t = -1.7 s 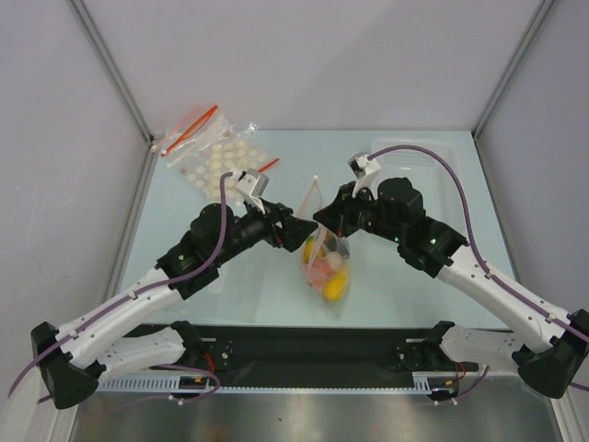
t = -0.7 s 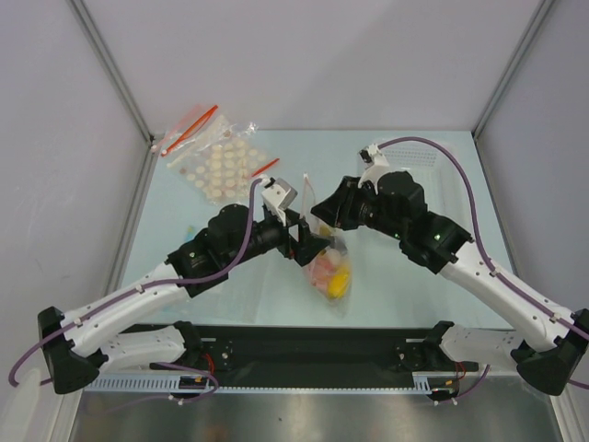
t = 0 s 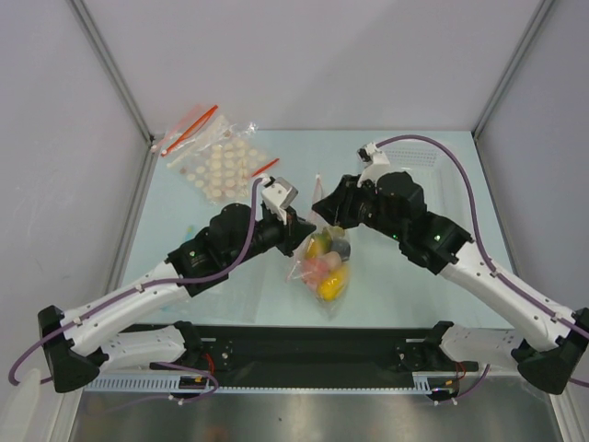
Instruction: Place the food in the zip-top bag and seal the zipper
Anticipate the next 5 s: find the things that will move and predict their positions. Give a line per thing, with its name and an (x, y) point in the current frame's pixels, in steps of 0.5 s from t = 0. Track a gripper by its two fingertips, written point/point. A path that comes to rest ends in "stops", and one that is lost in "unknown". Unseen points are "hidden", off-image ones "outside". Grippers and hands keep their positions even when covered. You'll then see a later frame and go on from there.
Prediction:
clear zip-top bag of toy food: (323, 257) (324, 258) (319, 267) (323, 277) (328, 288) (328, 297) (330, 297) (329, 288) (313, 295) stops
robot's left gripper: (314, 225)/(315, 226) (316, 229)/(316, 229) (318, 240)/(318, 240) (322, 247)/(322, 247) (326, 261)/(326, 261) (329, 272)/(329, 272) (331, 274)/(331, 274) (321, 239)/(328, 268) (343, 224)/(356, 259) (335, 214)/(354, 247) (347, 232)/(349, 234)
robot's right gripper: (314, 205)/(320, 204) (361, 209)/(375, 202) (357, 226)/(377, 206) (368, 229)/(377, 207) (369, 247)/(374, 219) (367, 256)/(369, 229) (365, 247)/(365, 247) (358, 246)/(358, 246) (340, 245)/(340, 245) stops

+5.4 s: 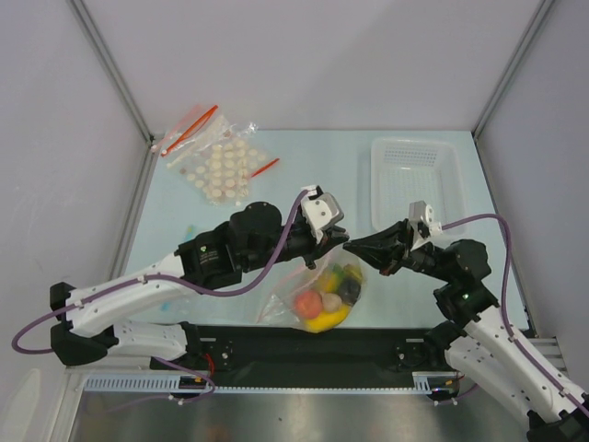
clear zip-top bag of toy food: (318, 292) (331, 295) (325, 303) (319, 302) (315, 304) (327, 295) (350, 276) (373, 257) (381, 255) (373, 241) (363, 237)
robot's left gripper: (347, 234)/(347, 234) (349, 237)/(349, 237) (346, 253)/(346, 253) (346, 263)/(346, 263) (351, 265)/(351, 265) (350, 261)/(350, 261) (340, 257)/(340, 257) (330, 254)/(330, 254) (332, 245)/(332, 245) (308, 201)/(328, 214) (273, 210)/(302, 224)
robot's right gripper: (345, 242)/(345, 242) (351, 238)/(351, 238) (353, 252)/(358, 233) (346, 274)/(346, 253) (343, 266)/(343, 265) (348, 256)/(348, 256) (377, 231)/(377, 231) (424, 209)/(424, 209) (436, 212)/(436, 212) (424, 200)/(450, 214) (434, 190)/(458, 213)

